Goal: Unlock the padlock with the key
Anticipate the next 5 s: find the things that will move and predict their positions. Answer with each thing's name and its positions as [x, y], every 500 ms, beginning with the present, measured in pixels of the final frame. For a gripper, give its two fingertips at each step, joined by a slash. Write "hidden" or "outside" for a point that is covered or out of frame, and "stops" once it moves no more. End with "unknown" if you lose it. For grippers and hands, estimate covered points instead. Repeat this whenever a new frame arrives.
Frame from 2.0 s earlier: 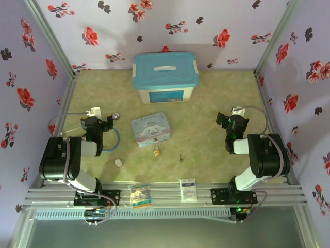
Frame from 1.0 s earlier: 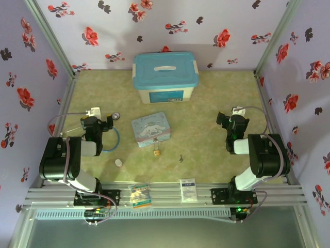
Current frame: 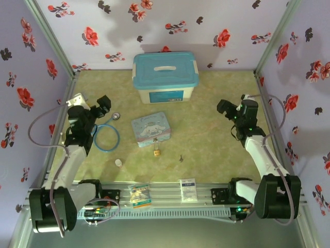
small metal key: [181, 159] [181, 159] hidden hidden hidden hidden hidden hidden hidden hidden [167, 139]
robot's left gripper: [90, 104]/[105, 96] [124, 122]/[137, 118] [144, 140]/[158, 138] [149, 142]/[163, 141] [149, 143]/[163, 141] [151, 145]/[165, 143] [161, 143]/[171, 141] [167, 143]/[173, 141] [172, 143]/[173, 142] [170, 139]/[170, 139] [165, 131]/[165, 131]
robot's right gripper: [222, 103]/[237, 111] [188, 135]/[199, 136] [182, 156]/[190, 156] [181, 159]/[188, 158] [183, 159]/[187, 158] [181, 160]/[182, 160] [180, 152]/[181, 152] [175, 151]/[175, 151] [174, 151]/[174, 151] [173, 148]/[186, 142] [170, 139]/[173, 136]

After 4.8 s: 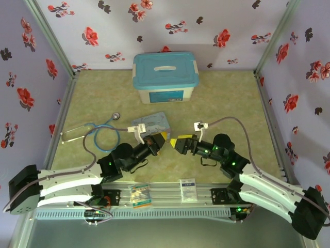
small metal key: [170, 139] [164, 139] [164, 138] [165, 138] [166, 138] [167, 138] [167, 138] [170, 143] [174, 149] [178, 152] [179, 153]
robot's left gripper: [166, 133]/[166, 133] [166, 131]/[166, 131] [166, 131]/[166, 131] [167, 131]/[167, 131] [167, 130]/[167, 130] [168, 131]/[168, 131] [168, 130]/[168, 130] [155, 131]/[164, 130] [145, 143]/[161, 141] [148, 149]/[161, 148] [142, 146]/[157, 143]
robot's right gripper: [172, 140]/[179, 137] [165, 139]/[165, 137] [166, 139]/[166, 137] [167, 140]/[167, 138] [168, 142]/[168, 141] [168, 141]/[168, 140] [168, 139]/[168, 139] [169, 143]/[170, 143] [177, 151]/[178, 151] [179, 153]/[179, 153] [181, 153]/[181, 153]

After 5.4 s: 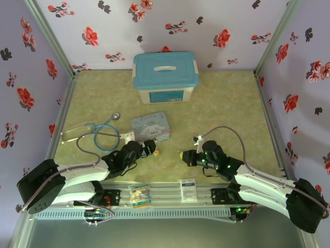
brass padlock: [157, 150] [157, 150] [157, 149] [157, 148] [156, 147] [156, 146] [155, 145] stops
small metal key: [180, 153] [181, 153] [181, 154] [180, 154] [175, 154] [169, 153] [162, 153] stops
robot's left gripper: [139, 145]/[153, 142] [150, 149]/[162, 147] [154, 151]/[161, 150] [157, 151]/[160, 150] [157, 150]/[159, 150] [157, 148]/[159, 148] [158, 147]/[159, 146] stops
robot's right gripper: [182, 154]/[182, 154] [182, 155]/[182, 155] [183, 155]/[183, 155] [182, 156]/[182, 156] [178, 156]/[178, 156] [169, 155]/[169, 155] [164, 155]/[164, 155] [162, 156]/[162, 156] [163, 155]/[163, 155] stops

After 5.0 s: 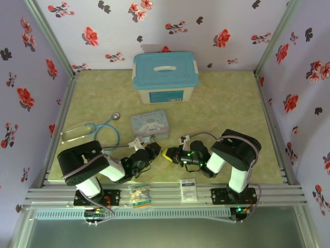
brass padlock: [155, 143] [156, 142] [156, 141] [157, 140] [157, 140] [157, 139] [158, 138] [158, 137] [158, 136] [159, 135] [160, 134]
small metal key: [162, 151] [162, 150] [162, 148] [163, 147] [163, 147] [164, 146] [164, 145] [164, 144] [165, 143] stops
robot's left gripper: [159, 145]/[160, 144] [159, 144]/[160, 143] [160, 142]/[160, 141] [160, 141]/[161, 140] [160, 142]/[161, 140] [161, 141]/[162, 140] [161, 139]/[162, 138] [161, 139]/[162, 138] [162, 137]/[162, 136] [162, 137]/[163, 136] [165, 136]/[166, 135]
robot's right gripper: [163, 153]/[163, 153] [164, 151]/[164, 151] [163, 149]/[164, 150] [165, 148]/[165, 148] [165, 148]/[165, 148] [165, 148]/[165, 148] [166, 145]/[167, 145] [166, 145]/[166, 146] [167, 143]/[167, 143] [167, 143]/[167, 144] [170, 141]/[170, 142]

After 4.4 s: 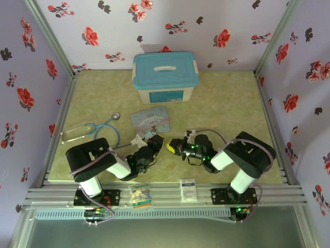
light blue cartoon tin box: [151, 122] [152, 122] [153, 122] [156, 123] [159, 123] [161, 124] [162, 125] [162, 127] stops
brass padlock: [158, 135] [160, 135] [162, 134] [166, 133] [170, 133] [172, 134] [172, 137] [170, 141] [166, 145] [165, 148] [166, 149]
small metal key: [165, 143] [167, 142] [169, 141] [173, 140] [177, 140] [180, 140] [180, 142] [181, 142] [182, 142] [178, 139] [171, 135]
robot's left gripper: [162, 137]/[163, 136] [165, 136]/[166, 135] [165, 136]/[165, 135] [170, 139]/[171, 137] [172, 137]/[173, 136] [175, 134]/[175, 133] [178, 138]/[178, 137] [173, 143]/[173, 142] [169, 150]/[172, 147] [166, 145]/[169, 138] [170, 143]/[169, 135]
robot's right gripper: [167, 143]/[167, 143] [170, 142]/[170, 142] [170, 141]/[171, 141] [177, 142]/[178, 142] [178, 144]/[178, 145] [181, 140]/[181, 140] [180, 142]/[180, 142] [187, 147]/[187, 148] [186, 149]/[186, 149] [178, 134]/[178, 134] [170, 133]/[171, 133]

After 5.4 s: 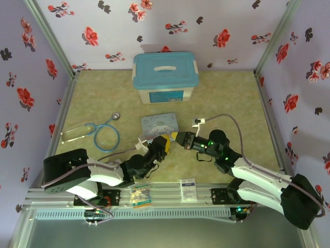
robot's right gripper: [172, 134]/[172, 134] [173, 135]/[173, 135] [169, 139]/[169, 139] [171, 139]/[171, 139] [171, 138]/[171, 138] [177, 135]/[181, 136] [168, 139]/[170, 140] stops

